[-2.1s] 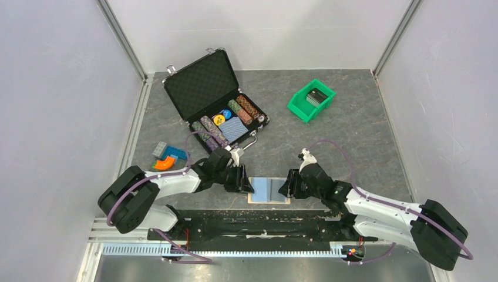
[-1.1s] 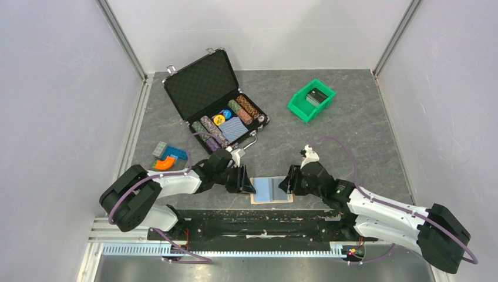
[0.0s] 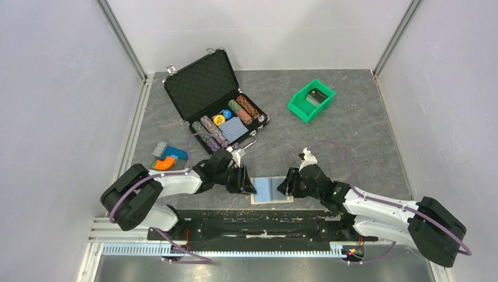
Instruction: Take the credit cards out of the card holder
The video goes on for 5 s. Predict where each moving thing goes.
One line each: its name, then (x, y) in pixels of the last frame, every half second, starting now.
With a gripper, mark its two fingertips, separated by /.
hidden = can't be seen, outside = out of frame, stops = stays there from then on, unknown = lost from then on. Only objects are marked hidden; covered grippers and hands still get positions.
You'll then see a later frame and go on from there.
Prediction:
robot's right gripper: (278, 188)/(285, 189) (276, 189)/(283, 190) (275, 189)/(282, 189) (276, 188)/(281, 189) (273, 187)/(276, 187) (272, 189)/(277, 189) (274, 189)/(275, 189) (273, 188)/(274, 188) (273, 188)/(273, 188) (272, 189)/(272, 189) (272, 194)/(275, 193)

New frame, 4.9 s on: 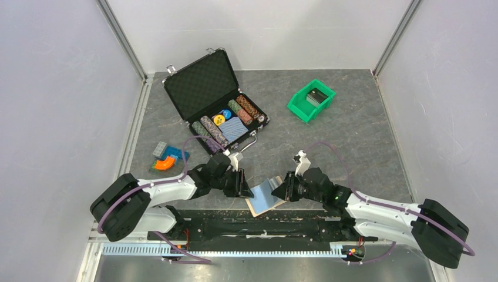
tan card holder with blue sleeves: (266, 196) (266, 196) (266, 196) (266, 195) (271, 190) stops
robot's left gripper: (249, 196)/(253, 196) (248, 196)/(253, 196) (247, 196)/(252, 196) (245, 192)/(251, 191) (252, 182)/(258, 182) (258, 189)/(263, 189) stops
robot's right gripper: (272, 193)/(274, 192) (269, 194)/(276, 193) (263, 196)/(274, 193) (274, 189)/(274, 189) (280, 184)/(280, 184) (277, 182)/(278, 182) (277, 184)/(279, 184) (273, 186)/(284, 184) (278, 181)/(287, 179) (284, 186)/(292, 184) (283, 187)/(290, 185)

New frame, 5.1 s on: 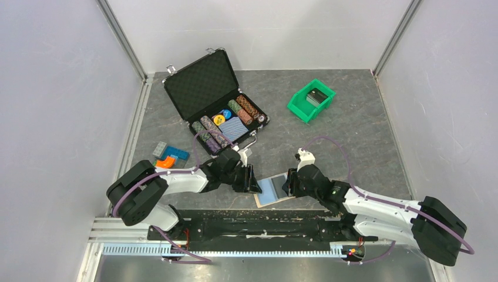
black credit card: (281, 186) (280, 186) (278, 186) (276, 186) (270, 187) (260, 189) stops
robot's left gripper: (256, 191)/(261, 191) (257, 191)/(261, 191) (257, 191)/(262, 191) (255, 191)/(260, 190) (249, 185)/(256, 185) (242, 184)/(249, 183) (250, 184)/(253, 184) (252, 192)/(252, 192) stops
robot's right gripper: (283, 187)/(290, 185) (281, 188)/(288, 186) (277, 186)/(283, 185) (270, 188)/(275, 187) (268, 189)/(273, 187) (260, 192)/(265, 190) (264, 189)/(268, 188) (267, 191)/(270, 190) (266, 190)/(269, 190) (267, 192)/(267, 192) (271, 190)/(271, 190)

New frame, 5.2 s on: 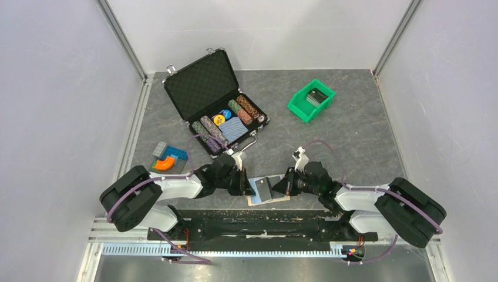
black credit card: (264, 189) (264, 189) (264, 189) (264, 189) (273, 183) (271, 172) (267, 184) (265, 187) (266, 179) (267, 167) (267, 162)
robot's left gripper: (254, 194)/(254, 194) (254, 194)/(255, 194) (254, 194)/(255, 194) (254, 194)/(255, 194) (254, 193)/(255, 193) (255, 176)/(266, 177) (254, 175)/(264, 177) (262, 177)/(262, 177) (259, 171)/(259, 171) (259, 156)/(259, 156) (259, 155)/(259, 155)
robot's right gripper: (272, 188)/(272, 188) (273, 189)/(274, 189) (270, 193)/(273, 193) (271, 192)/(271, 192) (280, 185)/(280, 185) (280, 174)/(280, 174) (276, 184)/(276, 184) (277, 187)/(277, 187) (277, 174)/(282, 169) (280, 171)/(281, 170) (279, 170)/(278, 169)

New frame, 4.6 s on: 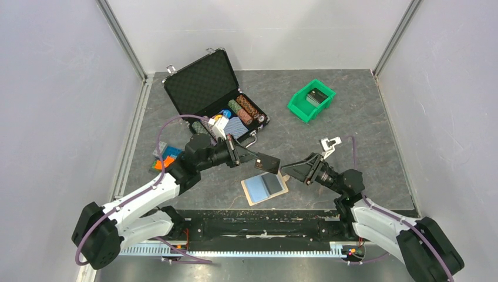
black credit card: (267, 163) (267, 161) (265, 157) (265, 158) (266, 153) (272, 137) (304, 106) (317, 96) stops
robot's left gripper: (259, 155)/(259, 155) (258, 153)/(258, 153) (255, 150)/(255, 150) (255, 151)/(255, 151) (252, 155)/(255, 153) (240, 157)/(254, 154) (218, 151)/(237, 155) (213, 152)/(234, 156) (212, 151)/(232, 155) stops
robot's right gripper: (281, 168)/(281, 167) (278, 170)/(277, 169) (276, 171)/(277, 170) (275, 167)/(275, 166) (274, 164)/(274, 164) (281, 144)/(281, 144) (310, 111)/(310, 111) (320, 98)/(320, 98) (320, 97)/(320, 97) stops

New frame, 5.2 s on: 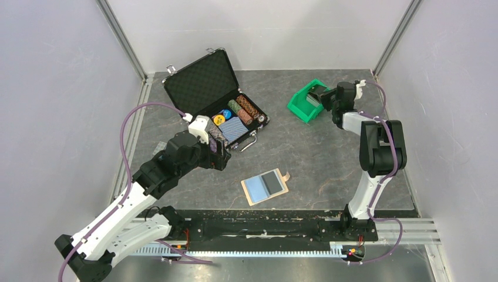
robot's left gripper: (209, 149)/(230, 154) (209, 149)/(230, 154) (209, 149)/(230, 154) (209, 149)/(230, 154) (212, 151)/(232, 156) (224, 160)/(241, 164) (240, 176)/(251, 177) (246, 185)/(252, 185) (248, 191)/(251, 191) stops
robot's right gripper: (321, 94)/(321, 94) (322, 95)/(322, 95) (321, 95)/(322, 97) (322, 94)/(323, 97) (327, 85)/(330, 91) (303, 111)/(309, 113) (282, 167)/(287, 166) (279, 179)/(283, 178) stops

